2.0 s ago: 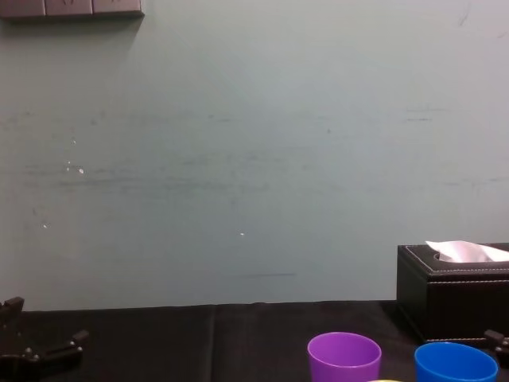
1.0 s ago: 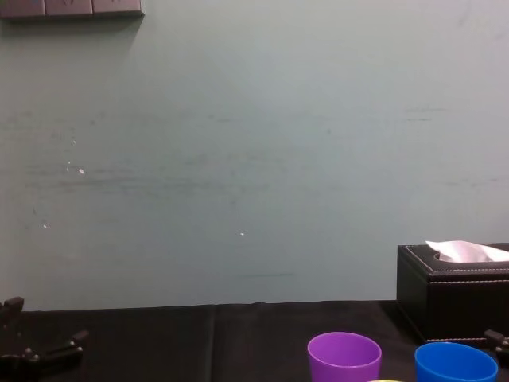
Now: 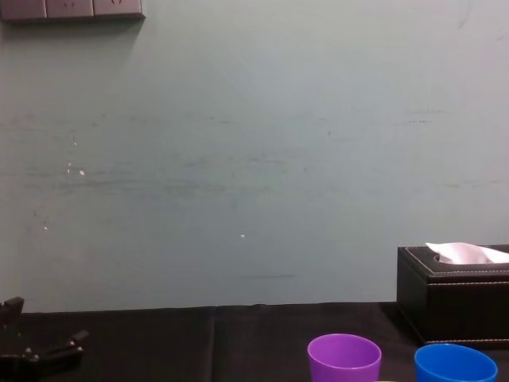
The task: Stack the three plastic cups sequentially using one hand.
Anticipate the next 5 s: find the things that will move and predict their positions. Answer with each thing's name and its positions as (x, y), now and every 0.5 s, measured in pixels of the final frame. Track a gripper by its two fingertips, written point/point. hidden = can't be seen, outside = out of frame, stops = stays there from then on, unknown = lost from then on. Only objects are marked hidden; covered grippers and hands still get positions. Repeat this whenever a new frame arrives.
blue plastic cup: (454, 380) (454, 380) (454, 380) (454, 380) (454, 380) (454, 380) (455, 378) (451, 339) (418, 283) (363, 274) (351, 300)
right gripper: outside outside outside (422, 380)/(480, 360) (416, 380)/(474, 357) (416, 380)/(467, 358) (420, 370)/(466, 351) (418, 321)/(463, 304) (385, 260)/(430, 247) (330, 250)/(374, 236) (318, 278)/(362, 262)

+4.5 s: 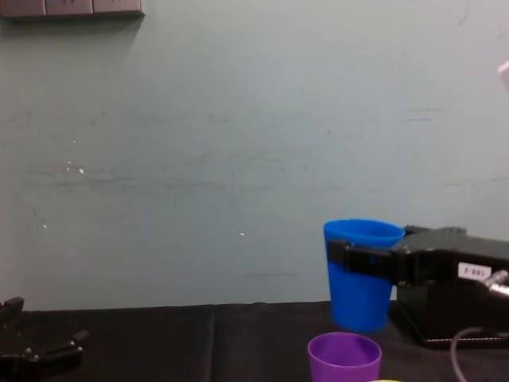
blue plastic cup: (363, 274) (351, 300) (347, 314) (346, 332) (346, 345) (345, 354) (344, 368) stops
right gripper: (330, 250)/(374, 236) (318, 278)/(362, 262) (315, 294)/(359, 277) (314, 314)/(358, 295) (313, 327)/(358, 306) (312, 326)/(361, 301) (333, 308)/(387, 282) (417, 324)/(456, 298) outside outside outside

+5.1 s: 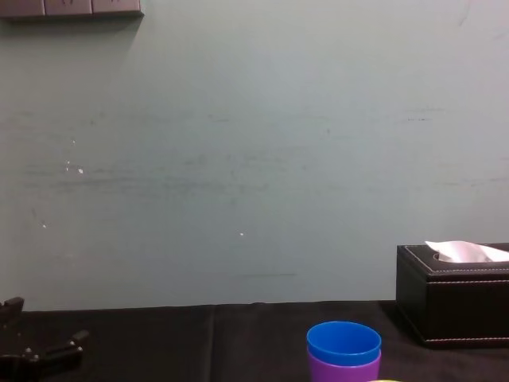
yellow plastic cup: (387, 380) (387, 380) (386, 380) (385, 380) (387, 380) (385, 349) (374, 300) (355, 276) (343, 291) (341, 313) (341, 319)
right gripper: outside outside outside outside (352, 380)/(402, 369) (346, 338)/(396, 323) (335, 278)/(383, 261) (318, 255)/(364, 240) (308, 272)/(353, 256) (306, 297)/(350, 278) (303, 304)/(352, 283)

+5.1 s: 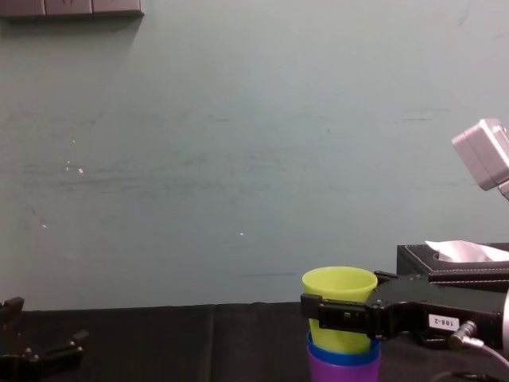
yellow plastic cup: (341, 319) (344, 358) stops
right gripper: (303, 305)/(352, 283) (301, 306)/(349, 279) (363, 272)/(422, 250) (395, 311)/(460, 284) (409, 329)/(476, 299) stops

